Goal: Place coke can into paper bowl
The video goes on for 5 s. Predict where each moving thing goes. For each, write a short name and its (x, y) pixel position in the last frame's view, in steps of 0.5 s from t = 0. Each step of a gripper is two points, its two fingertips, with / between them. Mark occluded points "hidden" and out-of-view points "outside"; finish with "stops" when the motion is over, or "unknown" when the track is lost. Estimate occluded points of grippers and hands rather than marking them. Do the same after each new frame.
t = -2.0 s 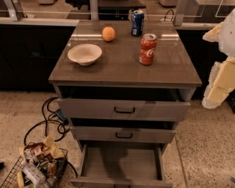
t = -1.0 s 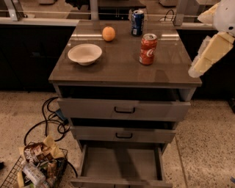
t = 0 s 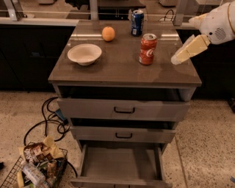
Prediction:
red coke can: (148, 50) (148, 50) (148, 50) (148, 50) (148, 50) (148, 50) (148, 50) (147, 50) (145, 50) (144, 49) (141, 44)
robot gripper: (174, 61)/(190, 21) (171, 60)/(188, 24) (168, 58)/(185, 24) (159, 54)/(176, 23) (153, 55)/(170, 27) (149, 57)/(165, 32) (144, 58)/(158, 35) (141, 55)/(154, 37) (139, 52)/(149, 38) (136, 48)/(145, 38) (134, 44)/(143, 35)

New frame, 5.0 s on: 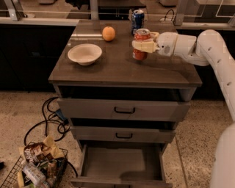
red coke can: (141, 44) (133, 26) (119, 14) (106, 13) (96, 22) (88, 31) (82, 37) (86, 39) (91, 39) (90, 39) (88, 41)
robot gripper: (134, 44)/(143, 35) (125, 24)/(135, 15) (111, 11)/(122, 3) (98, 9)/(109, 3) (87, 20)/(99, 12) (78, 29)/(90, 20) (72, 36)/(84, 26) (77, 39)/(87, 29) (82, 39)/(91, 28) (81, 40)/(91, 29) (79, 41)/(89, 29)

